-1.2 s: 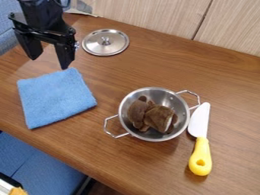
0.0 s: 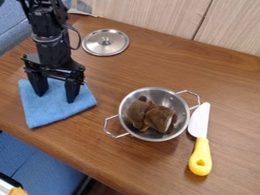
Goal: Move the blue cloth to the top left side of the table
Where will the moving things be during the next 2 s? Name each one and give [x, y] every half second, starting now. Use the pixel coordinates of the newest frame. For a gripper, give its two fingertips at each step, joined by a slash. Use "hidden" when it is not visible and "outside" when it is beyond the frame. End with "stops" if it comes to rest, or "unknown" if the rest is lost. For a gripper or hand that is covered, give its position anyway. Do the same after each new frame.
blue cloth: [55, 97] [92, 85] [134, 72] [172, 68] [193, 69]
black robot gripper: [41, 96]/[70, 103] [79, 82]/[106, 90] [121, 69]/[147, 79] [159, 64]/[183, 75] [180, 63]/[203, 76]

